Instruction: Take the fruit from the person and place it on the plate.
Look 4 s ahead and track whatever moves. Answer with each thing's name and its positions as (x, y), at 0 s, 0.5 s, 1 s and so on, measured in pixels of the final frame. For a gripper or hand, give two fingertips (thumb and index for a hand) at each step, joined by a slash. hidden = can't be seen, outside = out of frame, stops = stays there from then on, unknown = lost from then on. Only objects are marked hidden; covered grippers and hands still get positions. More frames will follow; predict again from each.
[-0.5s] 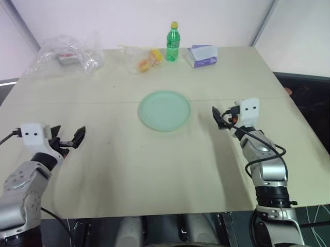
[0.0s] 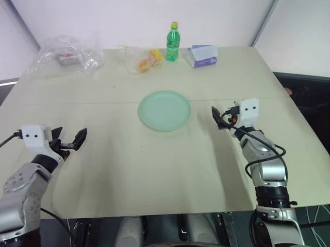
yellow banana: hidden hidden (326, 91) (236, 56) (136, 53) (122, 63) (129, 65) (137, 73) (145, 80)
left gripper: (63, 127)/(86, 128) (62, 126)/(86, 127) (62, 125)/(86, 126) (63, 124)/(87, 125) (65, 121)/(89, 124) (72, 109)/(95, 115) (92, 93)/(112, 103) (117, 94)/(132, 100) (141, 95)/(151, 98)
right gripper: (212, 106)/(235, 102) (212, 106)/(235, 102) (212, 106)/(235, 102) (212, 106)/(235, 103) (207, 107)/(227, 100) (194, 109)/(209, 94) (187, 110)/(199, 92) (185, 109)/(199, 92) (183, 109)/(198, 93)
person's hand: outside outside (322, 58)/(328, 59) (238, 29)/(248, 31) (137, 26)/(150, 32) (122, 36)/(135, 42) (142, 40)/(154, 47) (180, 54)/(190, 62) (219, 69)/(226, 77)

